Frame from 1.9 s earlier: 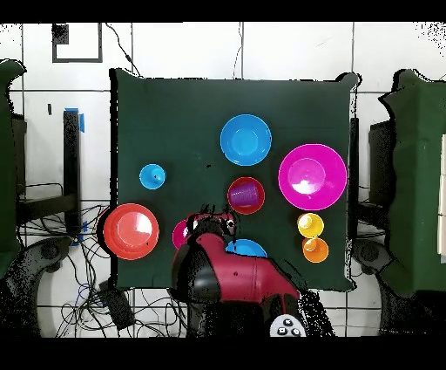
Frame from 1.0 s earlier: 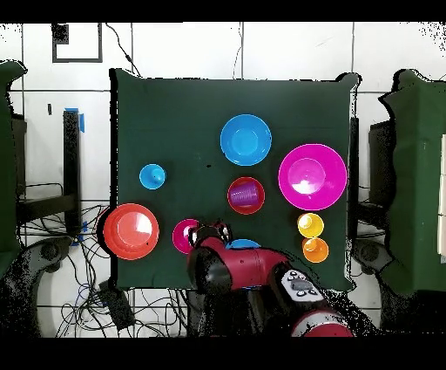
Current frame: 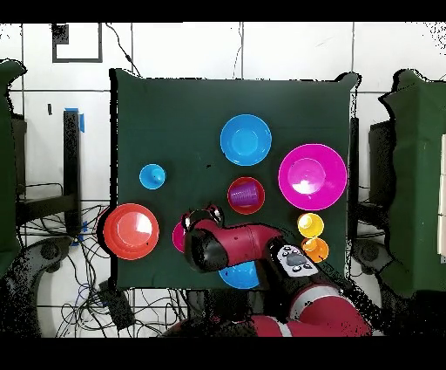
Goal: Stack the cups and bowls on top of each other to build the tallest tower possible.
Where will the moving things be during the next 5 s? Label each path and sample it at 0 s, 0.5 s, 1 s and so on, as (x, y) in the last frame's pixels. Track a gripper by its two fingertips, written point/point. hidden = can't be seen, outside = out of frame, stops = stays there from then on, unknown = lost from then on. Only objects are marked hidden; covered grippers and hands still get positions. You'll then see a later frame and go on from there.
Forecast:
gripper: (194, 208)/(207, 204) (185, 205)/(197, 200) (185, 203)/(197, 198) (199, 202)/(212, 198) (206, 191)/(219, 188) (210, 185)/(223, 181) (214, 179)/(228, 175) (227, 175)/(241, 171) (244, 173)/(259, 170) (257, 165)/(271, 163) (252, 174)/(265, 171)

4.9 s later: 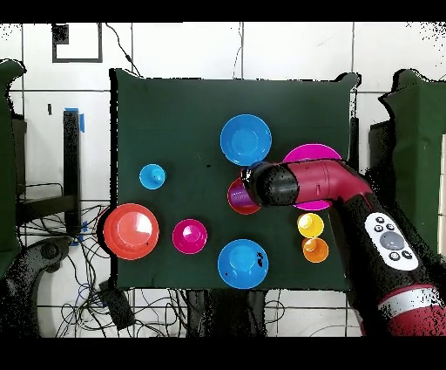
small red bowl: (246, 195) (245, 198) (243, 203) (242, 211) (244, 214) stops
purple ribbed cup: (244, 194) (243, 196) (242, 202) (241, 209) (242, 212) stops
gripper: (253, 173)/(266, 170) (243, 181)/(256, 178) (233, 192)/(245, 189) (233, 201)/(246, 198) (239, 205)/(251, 201) (249, 195)/(263, 192) (258, 191)/(272, 188) (263, 210)/(277, 207) (269, 226)/(282, 224) (263, 234)/(277, 232) (248, 234)/(261, 233)

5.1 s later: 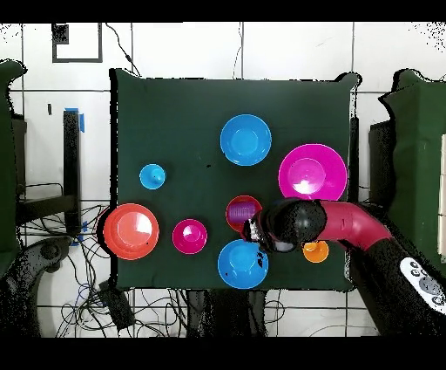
gripper: (246, 233)/(259, 232) (233, 225)/(246, 223) (220, 223)/(232, 221) (223, 217)/(235, 214) (233, 207)/(245, 204) (236, 200)/(248, 198) (234, 204)/(246, 202) (246, 203)/(258, 201) (256, 200)/(268, 199) (254, 208)/(266, 206) (256, 211)/(268, 210)

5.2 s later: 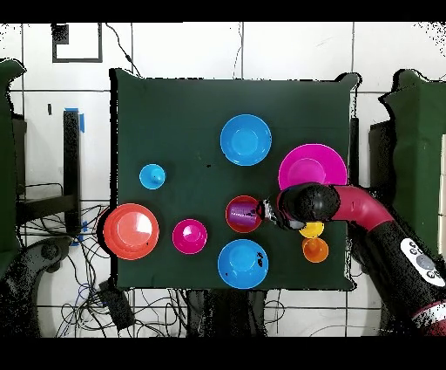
small red bowl: (244, 214) (244, 214) (244, 214) (245, 216) (245, 213) (242, 207) (240, 205) stops
purple ribbed cup: (242, 213) (242, 213) (243, 214) (244, 214) (244, 211) (241, 206) (240, 202) stops
blue bowl: (243, 264) (243, 264) (243, 264) (243, 264) (246, 265) (252, 268) stops
gripper: (256, 211)/(267, 210) (256, 211)/(268, 210) (256, 216)/(267, 215) (250, 231)/(261, 230) (238, 237)/(249, 236) (209, 224)/(219, 224) (202, 217)/(212, 216) (222, 225)/(233, 222) (281, 259)/(291, 259) (281, 298)/(291, 298) (284, 291)/(295, 291)

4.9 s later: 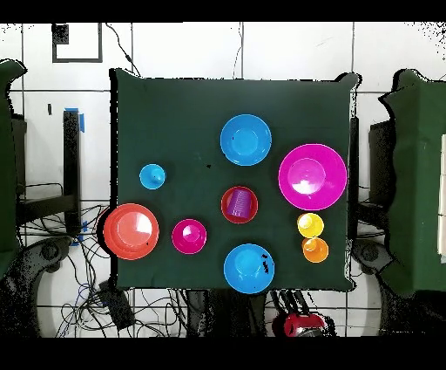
orange cup: (315, 250) (315, 250) (315, 250) (315, 250) (315, 250) (315, 253) (317, 259) (321, 264) (322, 265) (317, 265) (310, 266)
gripper: (284, 291)/(295, 291) (251, 303)/(261, 302) (286, 280)/(292, 279) (317, 266)/(324, 267) (307, 250)/(316, 252) (307, 249)/(316, 252) (308, 257)/(317, 260) (315, 265)/(324, 269) (302, 268)/(313, 270) (295, 272)/(307, 273) (285, 273)/(297, 272)

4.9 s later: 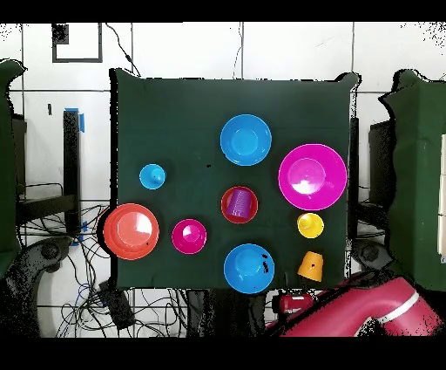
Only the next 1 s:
gripper: (288, 273)/(300, 272) (291, 274)/(303, 274) (311, 291)/(323, 293)

